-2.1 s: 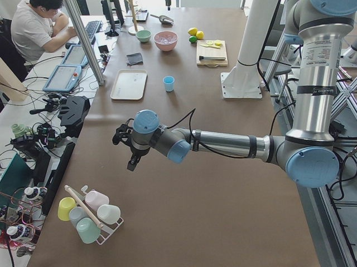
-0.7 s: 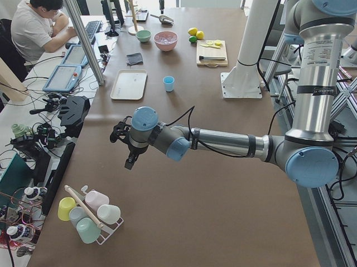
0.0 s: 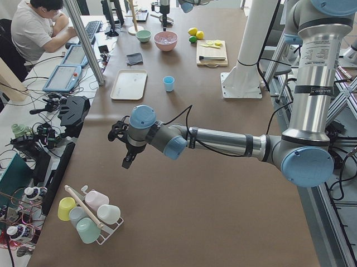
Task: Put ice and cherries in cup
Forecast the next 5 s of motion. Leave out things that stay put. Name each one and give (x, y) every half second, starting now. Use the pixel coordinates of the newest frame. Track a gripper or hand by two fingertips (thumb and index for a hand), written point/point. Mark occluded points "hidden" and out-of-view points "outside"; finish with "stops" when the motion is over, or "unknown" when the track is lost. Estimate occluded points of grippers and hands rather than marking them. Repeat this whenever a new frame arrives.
robot's left gripper: (128, 166)/(137, 150) (126, 166)/(136, 150) (124, 166)/(134, 150) (120, 165)/(130, 150) (120, 166)/(130, 150) (120, 167)/(129, 152) (121, 169)/(131, 153) stops
robot's right gripper: (163, 31)/(163, 26) (164, 38)/(163, 32) (163, 41)/(162, 36) (164, 42)/(163, 36) (164, 42)/(163, 36) (164, 42)/(163, 37) (164, 43)/(163, 37) (164, 43)/(163, 38) (163, 43)/(163, 38) (162, 41)/(162, 39) (162, 38)/(162, 36)

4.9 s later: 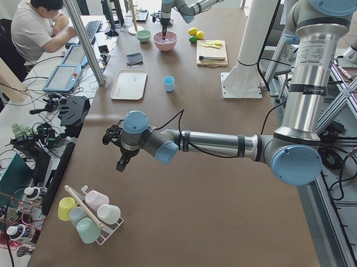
clear ice cube: (164, 38) (166, 48) (168, 57) (169, 65) (168, 70) (168, 75) hidden hidden hidden hidden hidden
robot's left gripper: (122, 169)/(132, 154) (122, 169)/(132, 153) (121, 168)/(132, 152) (122, 168)/(132, 153) (123, 169)/(133, 154) (123, 168)/(133, 153) (123, 167)/(133, 151) (123, 165)/(133, 150) (123, 146)/(133, 133) (127, 136)/(137, 124) (128, 133)/(138, 121)
robot's right gripper: (162, 40)/(162, 38) (161, 32)/(161, 30) (163, 44)/(163, 42) (168, 69)/(167, 66) (167, 76)/(167, 74) (166, 77)/(166, 75) (167, 78)/(167, 75) (164, 80)/(163, 75) (159, 74)/(158, 67) (154, 52)/(153, 46) (161, 36)/(158, 31)

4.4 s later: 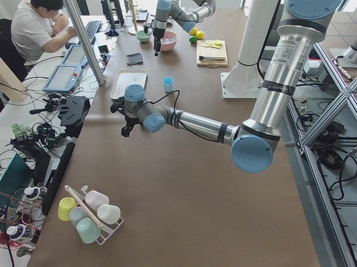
hand on the left: (54, 18)/(55, 14) (54, 18)/(55, 14) (54, 18)/(55, 14) (54, 18)/(55, 14) (54, 18)/(55, 14) (56, 23)/(60, 20) (61, 31)/(67, 30) stops
robot's right gripper: (155, 56)/(154, 50) (160, 36)/(157, 31) (166, 40)/(162, 34) (166, 43)/(162, 38) (167, 43)/(163, 38) (166, 42)/(165, 41) (165, 40)/(164, 39) (161, 53)/(160, 52) (165, 70)/(165, 68) (166, 77)/(165, 75) (165, 79)/(165, 77)

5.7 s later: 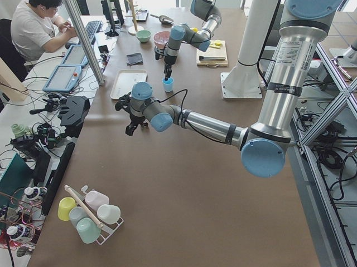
robot's right gripper: (164, 80)/(164, 74) (156, 62)/(155, 55) (159, 43)/(157, 37) (160, 36)/(157, 30) (161, 39)/(159, 33) (163, 42)/(160, 36) (163, 45)/(160, 39) (161, 45)/(160, 41) (161, 44)/(159, 41) (161, 43)/(159, 40) (160, 37)/(158, 34)

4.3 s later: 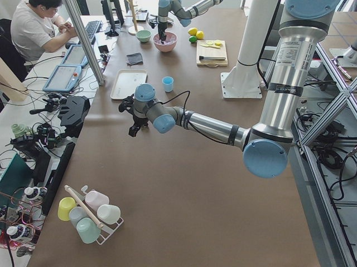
hand on the left: (61, 30)/(68, 28) (61, 30)/(68, 28) (61, 30)/(68, 28) (57, 28)/(61, 26) (51, 26)/(51, 24) (49, 29)/(49, 27) (48, 34)/(50, 34) (48, 33)/(51, 33) (48, 24)/(50, 23) (47, 15)/(50, 13) (51, 11)/(54, 8)
hand on the right: (68, 28)/(71, 27) (68, 28)/(71, 27) (68, 28)/(71, 27) (68, 28)/(72, 27) (68, 28)/(72, 27) (68, 28)/(72, 27) (68, 27)/(72, 26) (66, 27)/(71, 25) (64, 25)/(68, 24) (62, 24)/(65, 22) (58, 24)/(62, 23)
robot's left gripper: (134, 136)/(144, 124) (134, 137)/(144, 125) (134, 137)/(144, 125) (134, 137)/(144, 125) (133, 139)/(143, 127) (134, 138)/(143, 126) (134, 137)/(143, 126) (133, 137)/(143, 125) (133, 135)/(142, 124) (133, 135)/(142, 124) (130, 128)/(139, 117)
robot's right gripper: (161, 44)/(159, 41) (160, 40)/(159, 37) (160, 33)/(158, 31) (156, 47)/(155, 44) (156, 67)/(156, 63) (161, 75)/(161, 71) (164, 78)/(164, 74) (165, 79)/(165, 75) (166, 79)/(165, 75) (165, 80)/(165, 74) (163, 77)/(163, 69)

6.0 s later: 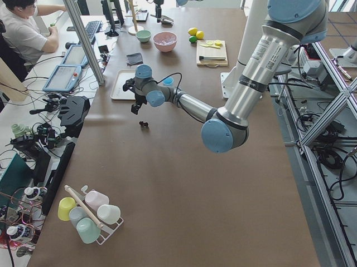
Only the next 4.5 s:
dark red cherries: (144, 124) (144, 124) (144, 124) (144, 124) (144, 124) (144, 123) (145, 121) (151, 106) (159, 85) (164, 73)
hand on the left: (65, 11)/(69, 9) (74, 14)/(79, 12) (83, 17)/(89, 15) (85, 18)/(91, 16) stops
robot's left gripper: (136, 114)/(144, 105) (137, 119)/(145, 109) (136, 128)/(144, 118) (137, 129)/(145, 120) (137, 128)/(142, 122) (141, 126)/(142, 124) (141, 123)/(142, 122) (145, 102)/(146, 101) (160, 74)/(160, 72) (158, 79)/(159, 77)
robot's right gripper: (157, 23)/(155, 18) (167, 15)/(164, 11) (172, 10)/(169, 6) (174, 9)/(171, 4) stops

